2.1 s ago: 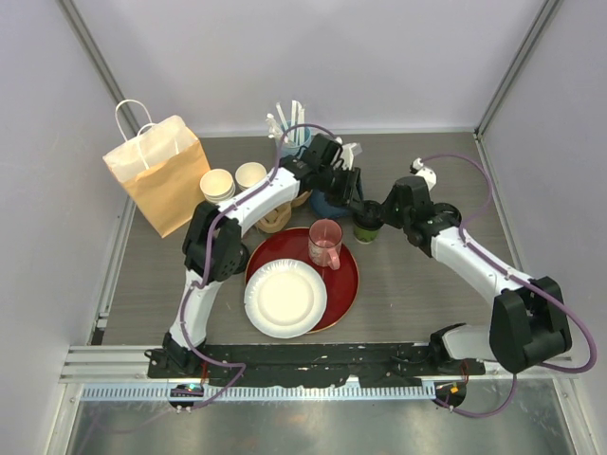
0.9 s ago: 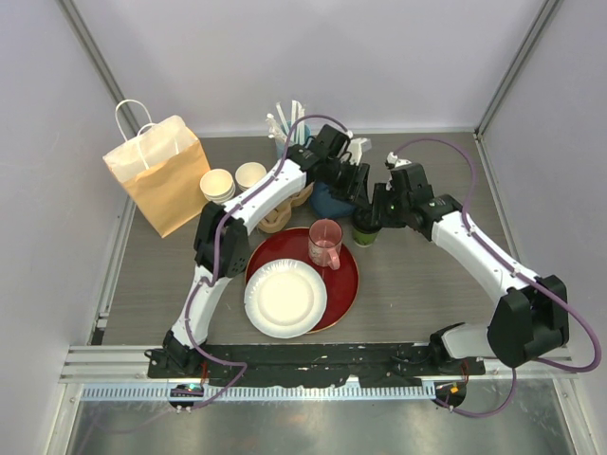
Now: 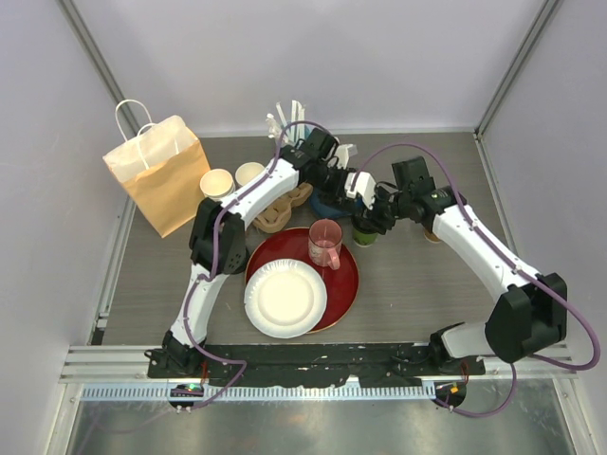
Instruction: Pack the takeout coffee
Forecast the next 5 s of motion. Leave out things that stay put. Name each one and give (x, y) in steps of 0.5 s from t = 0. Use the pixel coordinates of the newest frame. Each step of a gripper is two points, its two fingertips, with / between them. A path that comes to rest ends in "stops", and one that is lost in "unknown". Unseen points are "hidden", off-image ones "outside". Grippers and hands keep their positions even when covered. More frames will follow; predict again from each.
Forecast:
robot's left gripper: (346, 210)/(354, 211) (347, 213)/(354, 214) (353, 216)/(360, 217) (358, 218)/(360, 218) (360, 217)/(361, 217) (360, 210)/(363, 210) (360, 208)/(365, 209) (358, 204)/(365, 205) (357, 203)/(367, 205) stops
robot's right gripper: (361, 225)/(365, 212) (366, 227)/(368, 220) (369, 228)/(371, 221) (368, 225)/(371, 220) (368, 224)/(371, 219) (366, 225)/(372, 214) (367, 229)/(375, 217) (372, 201)/(386, 195) (396, 216)/(404, 219) (393, 219)/(399, 221) (391, 217)/(396, 219)

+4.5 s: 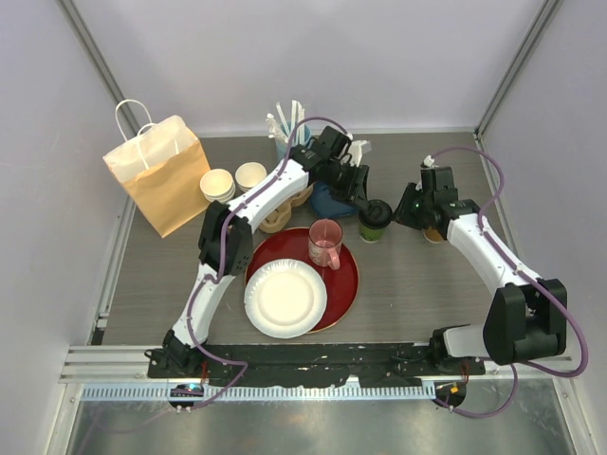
robot's left gripper: (358, 207)/(368, 209) (360, 207)/(368, 209) (361, 206)/(366, 207) (359, 204)/(365, 204) (358, 206)/(365, 206) (355, 200)/(365, 201) (364, 181)/(364, 181) (373, 212)/(373, 212) (371, 205)/(371, 205) (369, 198)/(369, 198) (365, 210)/(365, 210)
robot's right gripper: (393, 218)/(399, 221) (391, 216)/(395, 218) (391, 215)/(391, 215) (390, 212)/(390, 212) (393, 210)/(395, 211) (396, 194)/(405, 197) (382, 169)/(382, 169) (376, 218)/(376, 218) (378, 196)/(378, 196) (384, 192)/(384, 192) (376, 214)/(376, 214)

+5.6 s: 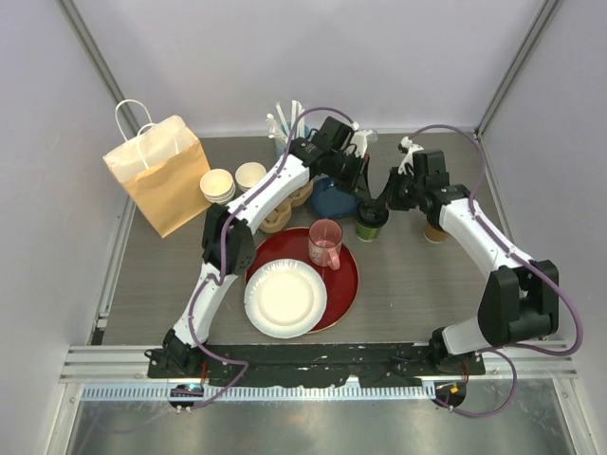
brown lidded coffee cup: (441, 222) (441, 222) (441, 222) (441, 222) (441, 222) (441, 222) (441, 222) (441, 222) (441, 222) (437, 222) (423, 221)
robot's left gripper: (370, 199)/(370, 199) (363, 197)/(366, 198) (355, 188)/(361, 191) (362, 194)/(368, 197) (378, 189)/(383, 192) (419, 209)/(427, 212) (418, 205)/(426, 208) (417, 205)/(424, 209) (416, 206)/(423, 209) (415, 206)/(422, 209) (411, 204)/(418, 208)
robot's right gripper: (378, 202)/(378, 202) (411, 182)/(420, 184) (452, 203)/(470, 211) (453, 210)/(466, 216) (453, 210)/(468, 216) (461, 203)/(482, 216) (471, 202)/(485, 224) (477, 225)/(477, 225) (456, 229)/(456, 229) (443, 227)/(443, 227) (429, 225)/(429, 225)

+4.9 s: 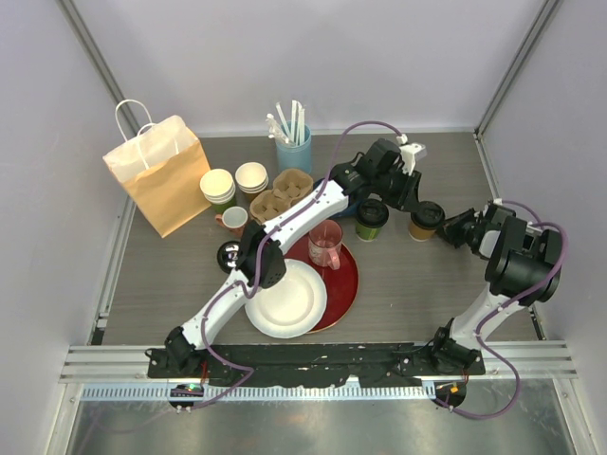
brown lidded coffee cup: (426, 221) (419, 220) (416, 220) stops
robot's left gripper: (412, 205)/(419, 209) (409, 201)/(416, 205) (407, 200)/(414, 203) (406, 198)/(413, 202) (400, 196)/(410, 201) (404, 197)/(413, 201) (405, 203)/(412, 207) (403, 206)/(410, 210) stops
robot's right gripper: (432, 226)/(432, 226) (425, 224)/(425, 224) (422, 222)/(422, 222) (420, 222)/(420, 222) (464, 200)/(472, 210) (435, 197)/(447, 203) (430, 204)/(440, 208) (426, 211)/(432, 214) (427, 212)/(429, 213) stops

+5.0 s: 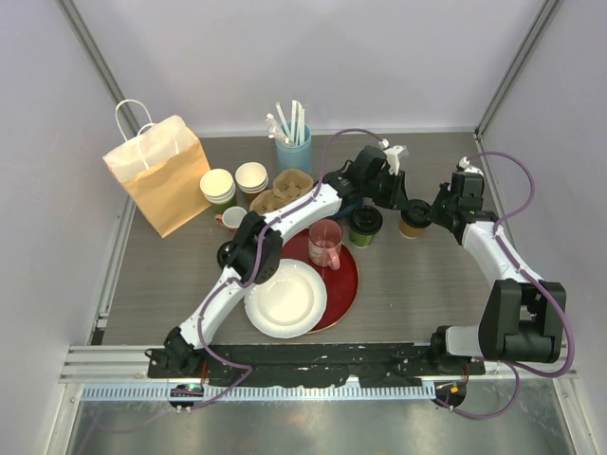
brown lidded coffee cup: (414, 218) (415, 219) (415, 221) (416, 223) (414, 226) (412, 228) (414, 227) (414, 227) (413, 226) (410, 224) (404, 225)
robot's left gripper: (406, 210)/(409, 211) (408, 212)/(410, 212) (405, 212)/(412, 215) (402, 215)/(411, 219) (405, 213)/(413, 217) (403, 213)/(412, 218) (400, 210)/(409, 215) (394, 205)/(403, 210) (392, 203)/(401, 208) (392, 203)/(401, 208) (389, 195)/(398, 199)
robot's right gripper: (430, 214)/(432, 215) (430, 214)/(433, 215) (426, 216)/(429, 217) (419, 214)/(429, 218) (418, 220)/(429, 224) (415, 215)/(435, 223) (428, 208)/(439, 212) (427, 217)/(443, 224) (429, 219)/(436, 221) (426, 217)/(427, 217) (417, 210)/(417, 210)

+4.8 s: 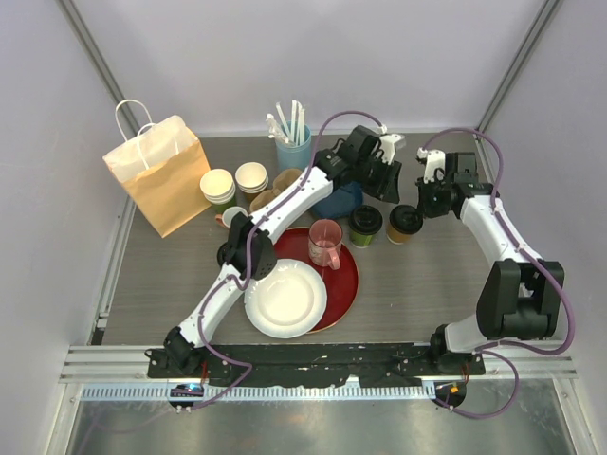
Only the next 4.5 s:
robot's left gripper: (389, 196)/(398, 201) (384, 200)/(393, 204) (384, 204)/(392, 207) (387, 210)/(395, 212) (393, 215)/(402, 217) (395, 217)/(402, 219) (396, 219)/(402, 221) (393, 212)/(401, 216) (388, 214)/(394, 217) (389, 215)/(393, 216)
robot's right gripper: (419, 211)/(419, 211) (411, 212)/(411, 211) (401, 217)/(405, 209) (407, 193)/(418, 183) (416, 211)/(428, 213) (414, 218)/(422, 220) (410, 221)/(416, 222) stops

